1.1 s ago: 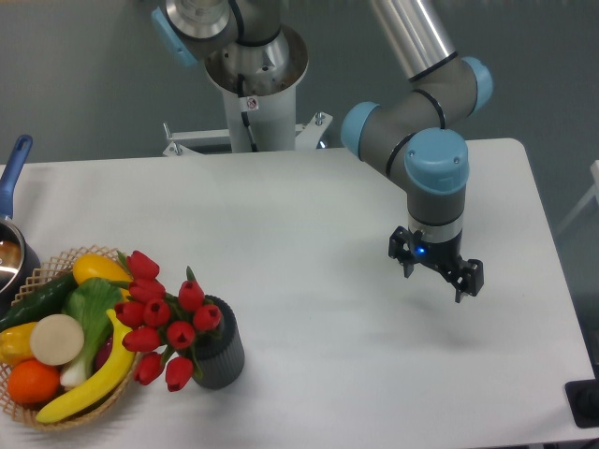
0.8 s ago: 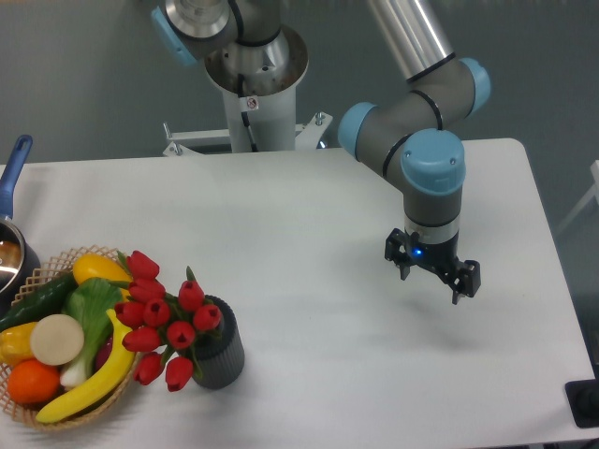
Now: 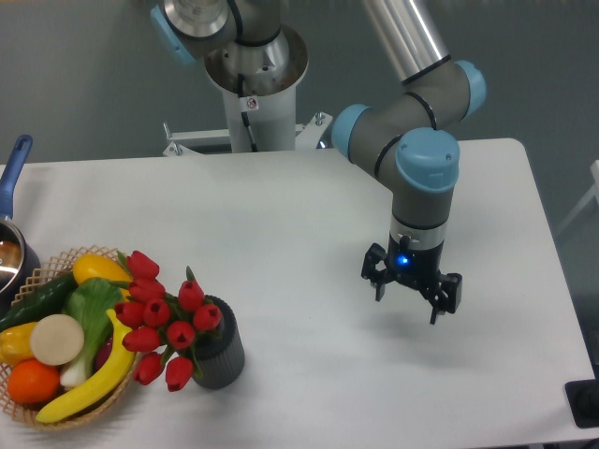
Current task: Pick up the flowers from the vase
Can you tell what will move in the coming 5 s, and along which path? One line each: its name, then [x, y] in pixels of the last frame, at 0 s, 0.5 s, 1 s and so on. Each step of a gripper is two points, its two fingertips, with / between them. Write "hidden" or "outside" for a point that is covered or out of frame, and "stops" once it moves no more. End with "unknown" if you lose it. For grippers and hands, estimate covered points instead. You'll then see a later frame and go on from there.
red tulip bouquet: [169, 320] [169, 320] [169, 320] [169, 320] [169, 320] [169, 320] [167, 319] [165, 315] [169, 299] [174, 283] [181, 268]
gripper: [429, 319]/[379, 298] [394, 341]/[343, 314] [346, 343]/[298, 307] [292, 334]/[249, 291] [238, 336]/[200, 287] [211, 340]/[178, 290] [195, 330]/[177, 304] [193, 319]/[188, 312] [196, 301]/[190, 294] [199, 288]/[192, 280] [207, 278]/[200, 268]

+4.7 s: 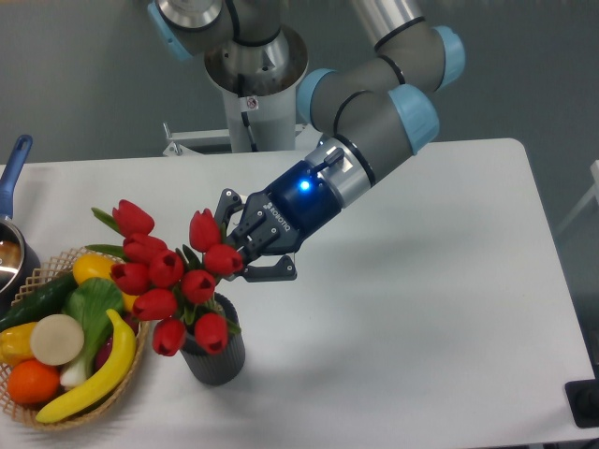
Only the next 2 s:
red tulip bouquet: [175, 278] [184, 263] [202, 248] [286, 274] [392, 339]
gripper: [201, 286]/[195, 277] [209, 273]/[202, 263] [220, 263]/[212, 252] [299, 281]/[290, 273] [407, 326]/[400, 323]

